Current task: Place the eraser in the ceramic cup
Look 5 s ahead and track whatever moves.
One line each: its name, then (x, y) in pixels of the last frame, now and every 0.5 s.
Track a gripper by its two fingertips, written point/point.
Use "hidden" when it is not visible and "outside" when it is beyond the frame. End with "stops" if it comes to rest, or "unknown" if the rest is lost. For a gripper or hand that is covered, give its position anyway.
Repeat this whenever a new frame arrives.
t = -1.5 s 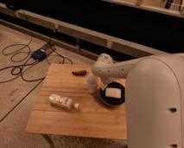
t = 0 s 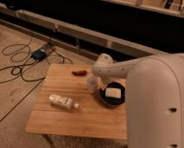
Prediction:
white rectangular eraser: (113, 93) (113, 93) (113, 93) (113, 93) (113, 93) (113, 93) (113, 93) (113, 94) (117, 94) (120, 92) (119, 89)
dark blue bowl: (113, 94) (113, 94) (113, 94) (113, 94) (113, 94) (113, 94) (113, 94) (113, 94) (117, 94) (119, 94) (119, 94)
robot's right gripper: (103, 89)/(118, 80) (103, 89)/(118, 80) (103, 89)/(118, 80) (103, 89)/(118, 80) (105, 89)/(121, 81) (105, 91)/(121, 84) (105, 93)/(120, 87) (109, 93)/(119, 90) (115, 92)/(116, 92) (116, 90)/(117, 90) (116, 86)/(117, 86)

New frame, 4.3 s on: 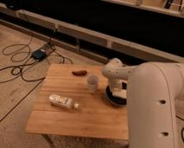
white rectangular eraser: (120, 93) (119, 91) (119, 86) (114, 76) (106, 71) (99, 73) (92, 74) (91, 76) (92, 78) (93, 77) (90, 78)
robot's right gripper: (116, 91)/(117, 91) (115, 88)/(116, 88) (115, 82)/(116, 82) (110, 73)/(111, 73) (101, 69)/(102, 68) (92, 71)/(93, 71) (86, 71)/(87, 70) (86, 73)/(89, 72) (83, 74)/(96, 72) stops

